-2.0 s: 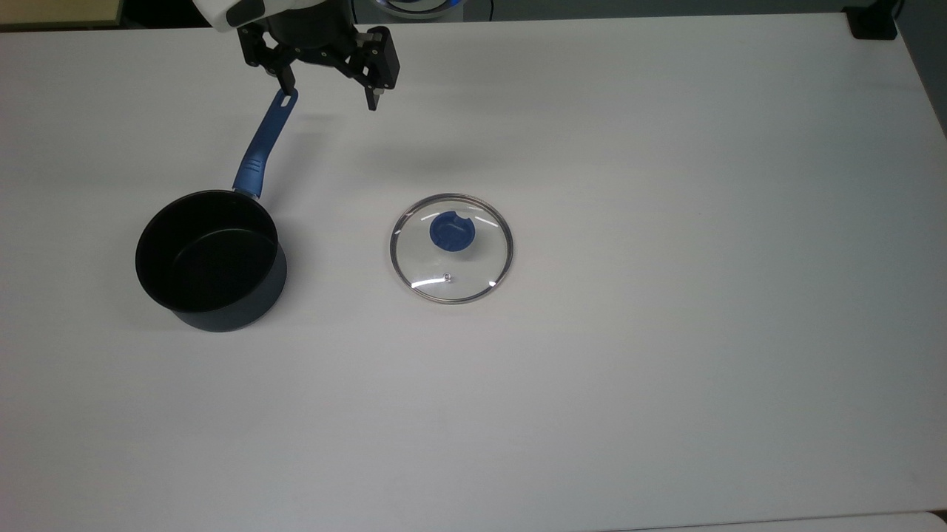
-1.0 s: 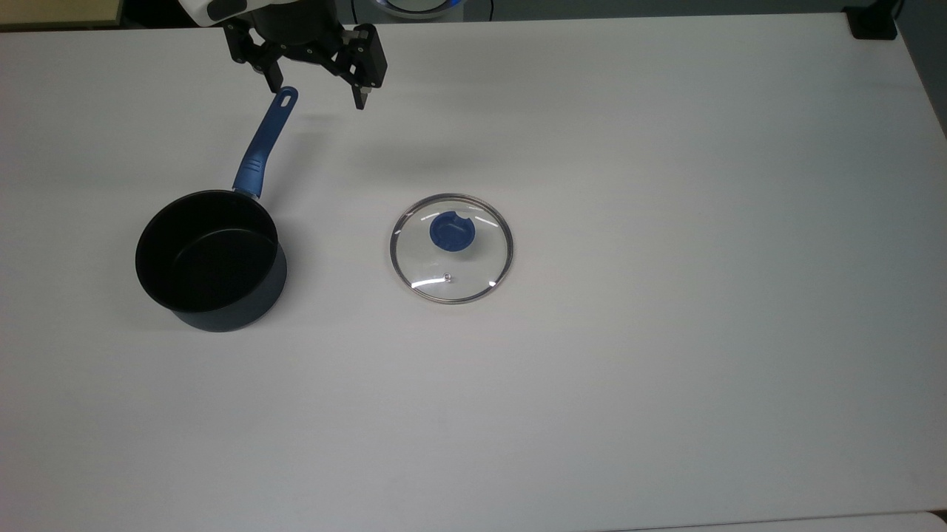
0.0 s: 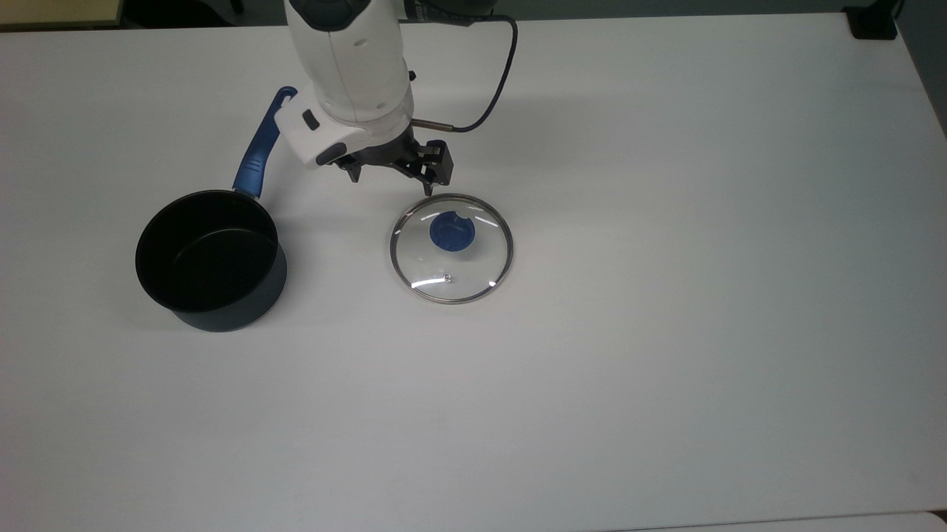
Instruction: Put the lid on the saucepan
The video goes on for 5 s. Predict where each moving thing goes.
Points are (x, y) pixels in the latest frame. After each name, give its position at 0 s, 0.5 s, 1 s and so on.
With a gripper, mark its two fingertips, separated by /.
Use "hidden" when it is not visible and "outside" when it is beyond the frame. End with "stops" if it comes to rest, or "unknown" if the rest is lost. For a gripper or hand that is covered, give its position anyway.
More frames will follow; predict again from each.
glass lid with blue knob: (451, 247) (451, 247) (451, 247) (451, 247) (452, 247) (454, 247) (434, 222) (370, 205) (269, 195) (220, 195) (206, 211)
gripper: (366, 183)/(433, 194) (393, 205)/(457, 223) (420, 222)/(482, 241) (432, 231)/(493, 251) (435, 234)/(493, 253) (443, 239)/(485, 253) (419, 207)/(464, 223) (369, 184)/(413, 202) (245, 170)/(283, 194) (206, 172)/(240, 197) (196, 187)/(226, 215)

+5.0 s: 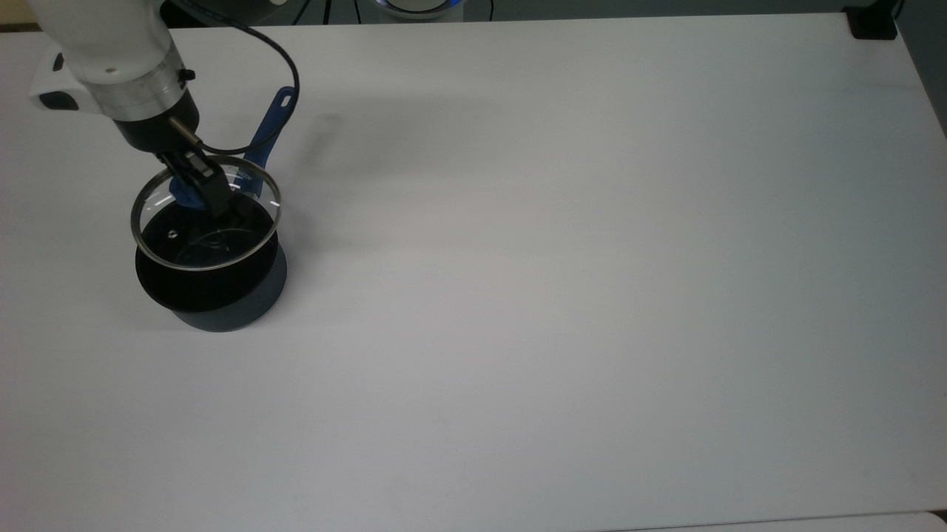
glass lid with blue knob: (206, 211) (206, 228) (203, 235) (206, 242) (209, 244) (220, 246) (218, 251) (213, 251) (207, 250) (200, 248) (197, 251)
gripper: (195, 187)/(224, 216) (194, 203)/(220, 234) (195, 211)/(220, 242) (197, 218)/(220, 251) (199, 218)/(222, 252) (204, 223)/(226, 259) (200, 225)/(220, 261) (193, 223)/(213, 260) (186, 223)/(207, 259) (180, 221)/(201, 258) (178, 220)/(200, 258)

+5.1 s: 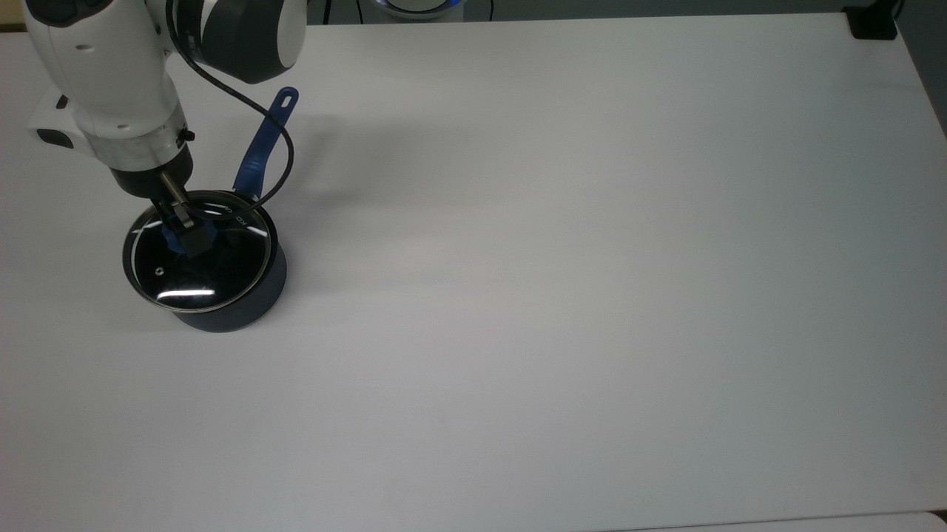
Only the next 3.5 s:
gripper: (176, 217)/(201, 259) (162, 208)/(197, 259) (160, 205)/(195, 256) (160, 204)/(206, 247) (218, 179)/(286, 204) (297, 170)/(372, 186) (310, 76)/(389, 83) (326, 39)/(405, 42)

